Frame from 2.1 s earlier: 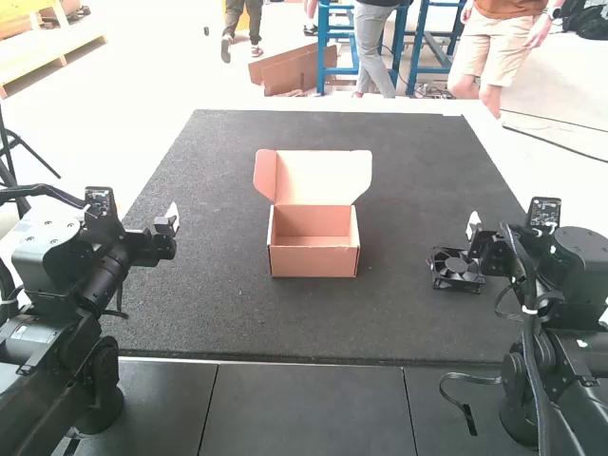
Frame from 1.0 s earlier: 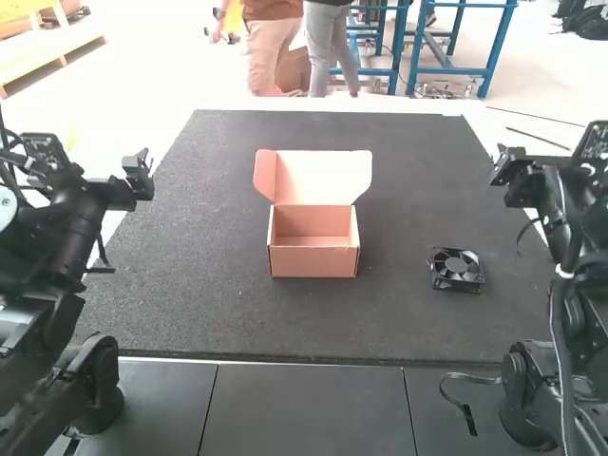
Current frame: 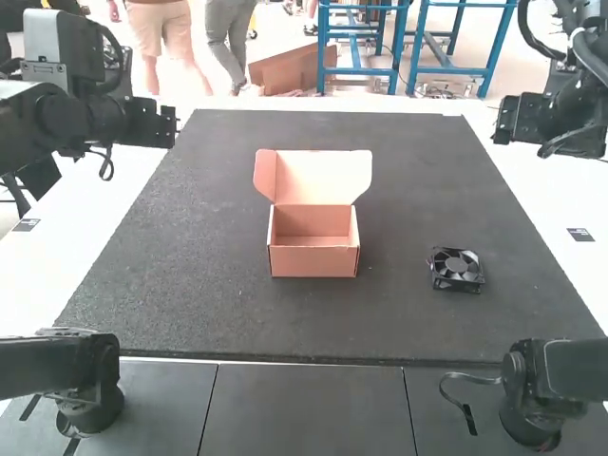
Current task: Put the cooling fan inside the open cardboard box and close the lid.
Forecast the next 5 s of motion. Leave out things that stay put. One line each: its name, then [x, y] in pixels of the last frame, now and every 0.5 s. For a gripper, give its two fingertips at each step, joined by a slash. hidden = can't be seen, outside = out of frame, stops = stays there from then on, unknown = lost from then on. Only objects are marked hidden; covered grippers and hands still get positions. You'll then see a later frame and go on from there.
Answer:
black cooling fan: [457, 270] [457, 270] [457, 270] [459, 270] [462, 270] [465, 271] [475, 215] [433, 178] [376, 149] [342, 171] [313, 206]
robot's left gripper: [120, 122]/[175, 126] [129, 128]/[182, 134] [150, 130]/[200, 133] [152, 135]/[202, 137] [152, 136]/[201, 137] [152, 140]/[201, 141] [152, 140]/[201, 141] [153, 146]/[202, 147] [151, 145]/[200, 146] [147, 144]/[198, 145] [147, 150]/[197, 151]
robot's right gripper: [499, 144]/[555, 149] [494, 221]/[547, 228] [479, 252]/[526, 259] [481, 259]/[527, 267] [478, 268]/[522, 276] [490, 274]/[490, 274] [500, 219]/[500, 219] [484, 157]/[484, 157] [405, 145]/[405, 145] [340, 188]/[340, 188] [333, 207]/[333, 207]

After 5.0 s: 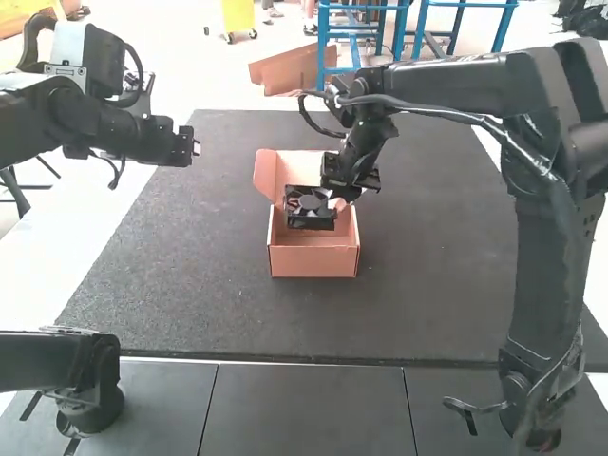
black cooling fan: [311, 208] [314, 233] [316, 242] stops
robot's left gripper: [147, 150]/[197, 151] [146, 151]/[197, 152] [149, 143]/[199, 143] [169, 152]/[214, 152] [191, 153]/[232, 155] [207, 156]/[246, 158] [236, 159]/[273, 162] [235, 162]/[272, 164] [235, 163]/[272, 166] [234, 165]/[271, 167] [231, 158]/[270, 160]
robot's right gripper: [333, 209]/[333, 209] [334, 225]/[335, 225] [300, 177]/[338, 187] [362, 134]/[401, 138] [359, 133]/[396, 134] [349, 153]/[384, 154] [356, 151]/[375, 153] [364, 152]/[367, 152] [363, 155]/[363, 155] [363, 160]/[363, 160] [353, 166]/[353, 166]

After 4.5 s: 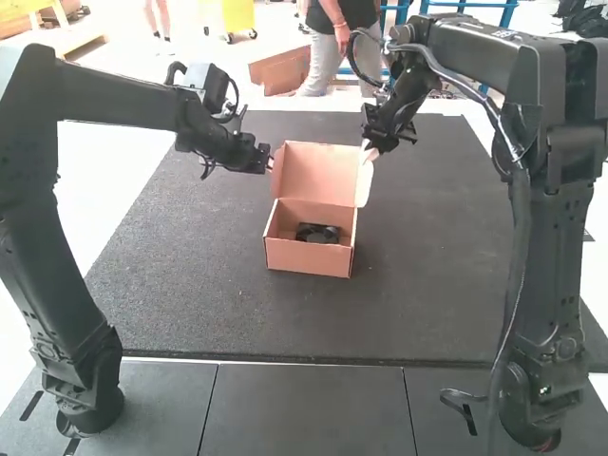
cardboard box with hinged lid: [316, 209] [313, 211] [310, 213] [306, 217] [305, 218] [308, 212] [308, 212] [311, 213] [312, 218] [313, 224] [313, 225]
robot's left gripper: [235, 166]/[272, 168] [231, 159]/[269, 161] [244, 176]/[282, 181] [247, 181]/[285, 186] [211, 139]/[255, 144] [198, 158]/[242, 168] [207, 171]/[248, 181] [239, 170]/[278, 181] [245, 181]/[284, 193] [230, 186]/[269, 200] [214, 137]/[258, 148]
robot's right gripper: [364, 160]/[364, 160] [353, 166]/[353, 166] [350, 179]/[350, 179] [340, 190]/[340, 190] [340, 187]/[340, 187] [351, 174]/[351, 174] [351, 173]/[351, 173] [351, 173]/[351, 173] [357, 188]/[357, 188] [354, 209]/[355, 209] [339, 160]/[377, 167]

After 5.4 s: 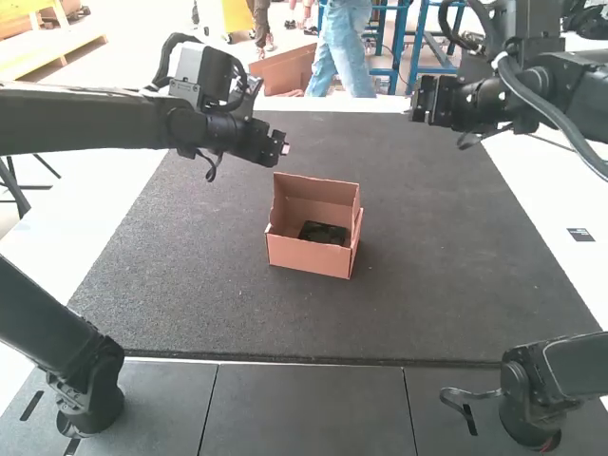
robot's left gripper: [245, 135]/[286, 147] [265, 167]/[303, 182] [262, 191]/[298, 207] [260, 213]/[296, 231] [250, 80]/[296, 90] [208, 38]/[260, 47] [144, 76]/[203, 85] [133, 134]/[190, 143] [143, 174]/[196, 183] [121, 195]/[176, 196] [104, 206]/[158, 203]
robot's right gripper: [406, 109]/[452, 112] [440, 134]/[489, 135] [438, 135]/[486, 136] [436, 140]/[484, 141] [429, 136]/[476, 137] [438, 97]/[487, 101] [459, 120]/[512, 123] [479, 133]/[537, 134] [476, 176]/[533, 175] [465, 197]/[519, 194] [460, 215]/[512, 213]

